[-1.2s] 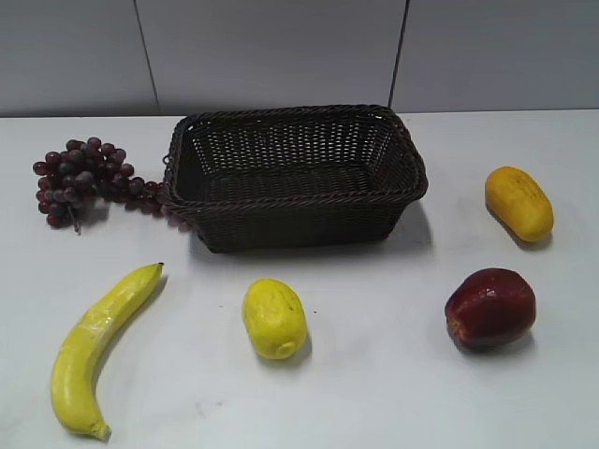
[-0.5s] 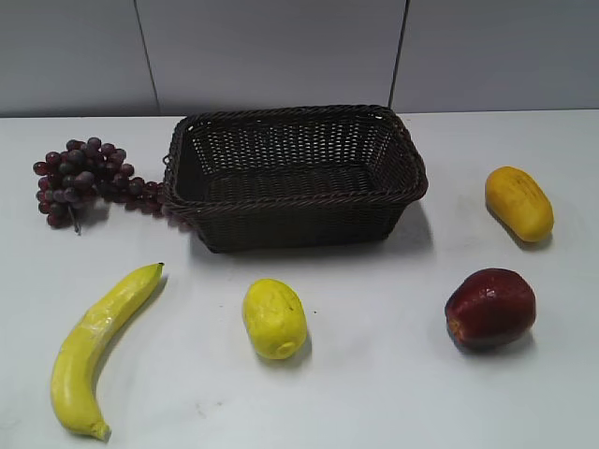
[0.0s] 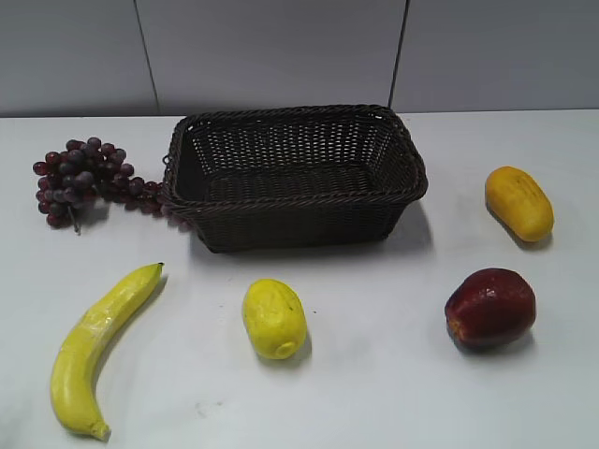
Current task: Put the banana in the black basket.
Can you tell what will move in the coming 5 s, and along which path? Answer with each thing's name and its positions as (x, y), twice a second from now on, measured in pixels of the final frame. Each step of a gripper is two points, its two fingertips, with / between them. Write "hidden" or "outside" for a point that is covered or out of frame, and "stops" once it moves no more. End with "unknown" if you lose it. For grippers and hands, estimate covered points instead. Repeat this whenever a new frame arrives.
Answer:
yellow banana: (95, 344) (95, 344) (92, 343) (75, 340) (67, 200) (161, 85) (262, 111) (292, 168) (293, 185) stops
black robot gripper: outside outside (61, 350)/(88, 364) (52, 344)/(78, 358) (46, 206)/(71, 221) (122, 102)/(154, 120) (215, 134)/(248, 148) (222, 133)/(253, 138) (139, 110)/(182, 114) (32, 102)/(92, 111) outside

